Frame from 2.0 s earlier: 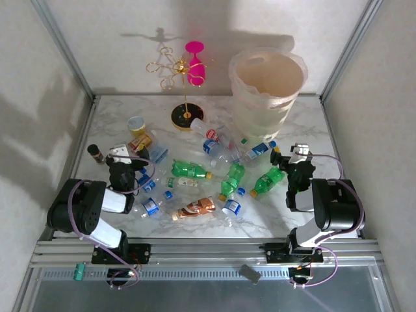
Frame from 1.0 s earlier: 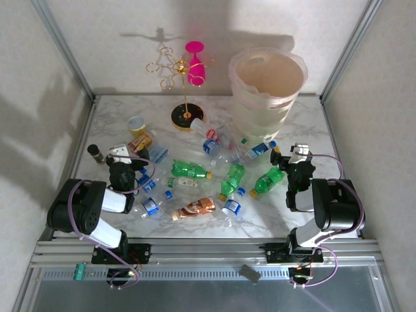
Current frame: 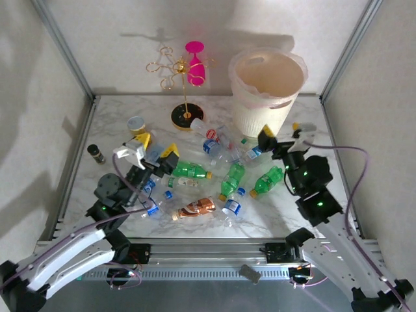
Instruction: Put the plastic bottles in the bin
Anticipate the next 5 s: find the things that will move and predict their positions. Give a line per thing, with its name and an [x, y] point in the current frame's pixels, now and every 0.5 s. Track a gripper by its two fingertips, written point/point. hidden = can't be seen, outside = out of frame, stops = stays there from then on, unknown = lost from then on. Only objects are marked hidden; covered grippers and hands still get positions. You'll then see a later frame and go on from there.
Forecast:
green bottle with yellow cap: [268, 181] [268, 181] [268, 181] [268, 180] [270, 177] [283, 144] [281, 76] [272, 60] hidden hidden hidden
robot's left gripper: [149, 134]/[172, 142] [143, 153]/[165, 147] [149, 150]/[173, 143] [149, 152]/[173, 146] [146, 151]/[171, 145] [143, 126]/[167, 124] [160, 131]/[183, 133] [164, 133]/[187, 134] [166, 134]/[189, 135] [165, 134]/[188, 135] [162, 133]/[186, 133]
robot's right gripper: [265, 126]/[292, 125] [266, 155]/[283, 166] [266, 175]/[280, 190] [264, 176]/[275, 188] [267, 172]/[276, 182] [277, 135]/[287, 142] [277, 60]/[291, 65] [267, 54]/[279, 57] [257, 75]/[271, 78] [255, 75]/[273, 79] [266, 64]/[284, 69]

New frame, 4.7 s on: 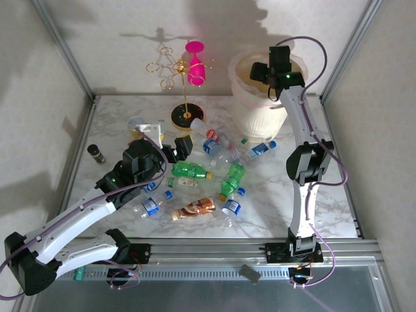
clear bottle with blue label and blue cap: [255, 152] [255, 152] [255, 152] [255, 152] [255, 152] [257, 152] [263, 153] [270, 154] [276, 151] [283, 127] [279, 79]
robot's left gripper: [164, 133]/[188, 134] [157, 132]/[181, 130] [157, 148]/[180, 146] [156, 160]/[178, 159] [155, 162]/[177, 162] [154, 162]/[176, 162] [154, 162]/[176, 163] [154, 162]/[177, 163] [155, 159]/[178, 160] [172, 145]/[193, 149] [165, 139]/[187, 143]
robot's right gripper: [257, 71]/[275, 75] [258, 71]/[277, 74] [233, 138]/[249, 137] [245, 165]/[260, 171] [257, 153]/[267, 167] [252, 146]/[262, 161] [257, 150]/[266, 163] [265, 154]/[271, 163] [274, 150]/[280, 157] [277, 134]/[285, 138] [272, 77]/[282, 80]

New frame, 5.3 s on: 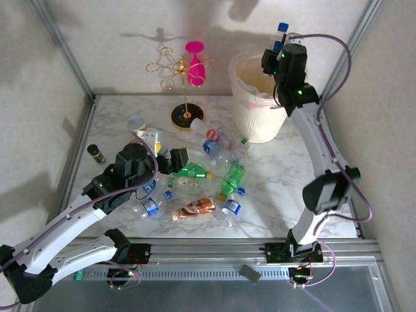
clear bottle with blue label and blue cap: [276, 52] [267, 68] hidden hidden hidden hidden hidden hidden hidden hidden hidden
robot's left gripper: [161, 145]/[184, 148] [162, 148]/[185, 151] [163, 149]/[186, 151] [162, 148]/[185, 151] [150, 148]/[173, 147] [127, 164]/[148, 153] [134, 186]/[158, 178] [140, 198]/[165, 196] [145, 202]/[168, 200] [145, 203]/[166, 201] [147, 203]/[165, 203]
robot's right gripper: [270, 53]/[280, 56] [264, 74]/[273, 75] [259, 83]/[274, 85] [259, 75]/[280, 79] [260, 73]/[280, 76] [214, 128]/[228, 123] [217, 154]/[231, 147] [218, 160]/[233, 152] [216, 161]/[231, 153] [214, 161]/[228, 154] [213, 161]/[227, 154]

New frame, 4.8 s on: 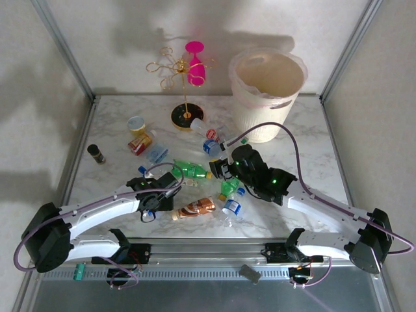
clear Pepsi bottle with blue cap: [153, 206] [155, 205] [161, 205] [165, 205] [168, 195] [173, 175] [185, 160] [197, 154] [204, 153] [208, 141] [240, 99]
robot's left gripper: [145, 203]/[166, 202] [148, 203]/[166, 203] [151, 201]/[172, 203] [157, 201]/[171, 203] [157, 196]/[171, 197] [163, 174]/[176, 174] [185, 147]/[193, 152] [198, 141]/[201, 147] [203, 143]/[205, 149] [202, 141]/[206, 151] [142, 130]/[162, 127]
robot's right gripper: [213, 161]/[227, 154] [213, 161]/[227, 154] [211, 162]/[225, 155] [211, 162]/[225, 155] [212, 160]/[226, 154] [218, 149]/[235, 145] [218, 150]/[232, 139] [207, 170]/[208, 152] [201, 172]/[199, 157] [200, 167]/[199, 157] [226, 106]/[238, 104]

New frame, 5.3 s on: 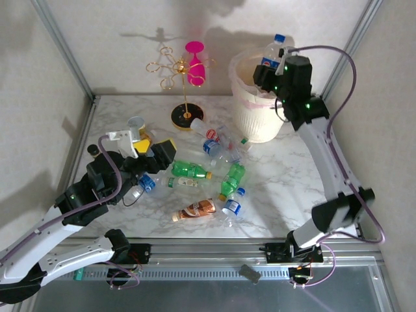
clear bottle with blue label and white cap: [151, 181] [151, 181] [151, 181] [151, 181] [151, 181] [151, 181] [151, 181] [151, 181] [154, 180] [159, 180] [162, 179]
robot's left gripper: [149, 140]/[172, 139] [152, 141]/[174, 142] [149, 141]/[171, 141] [145, 140]/[167, 139] [138, 144]/[162, 140] [136, 161]/[159, 152] [140, 165]/[161, 158] [142, 171]/[162, 167] [146, 174]/[165, 171] [151, 176]/[165, 174] [155, 174]/[168, 172]
robot's right gripper: [259, 70]/[272, 73] [263, 76]/[276, 80] [258, 87]/[275, 91] [259, 83]/[278, 87] [263, 80]/[283, 84] [239, 121]/[257, 119] [230, 135]/[247, 132] [229, 137]/[245, 134] stops

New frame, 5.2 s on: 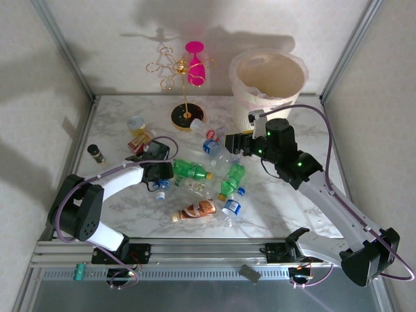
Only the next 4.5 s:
clear bottle with blue label and white cap: [162, 178] [162, 167] [169, 161] [178, 161] [180, 161] [181, 161] [189, 148] [251, 96] [276, 63] [270, 68]
robot's left gripper: [155, 174]/[168, 172] [151, 162]/[164, 159] [171, 150]/[181, 153] [177, 152]/[186, 158] [178, 151]/[187, 158] [179, 151]/[187, 157] [171, 144]/[187, 155] [139, 141]/[160, 140] [149, 147]/[170, 147] [154, 147]/[174, 147]
robot's right gripper: [226, 137]/[242, 134] [227, 138]/[243, 135] [219, 138]/[232, 133] [190, 148]/[200, 140] [176, 149]/[185, 141] [175, 149]/[182, 144] [182, 141]/[191, 137] [254, 84]/[266, 86] [284, 39]/[299, 44] [269, 54]/[283, 58]

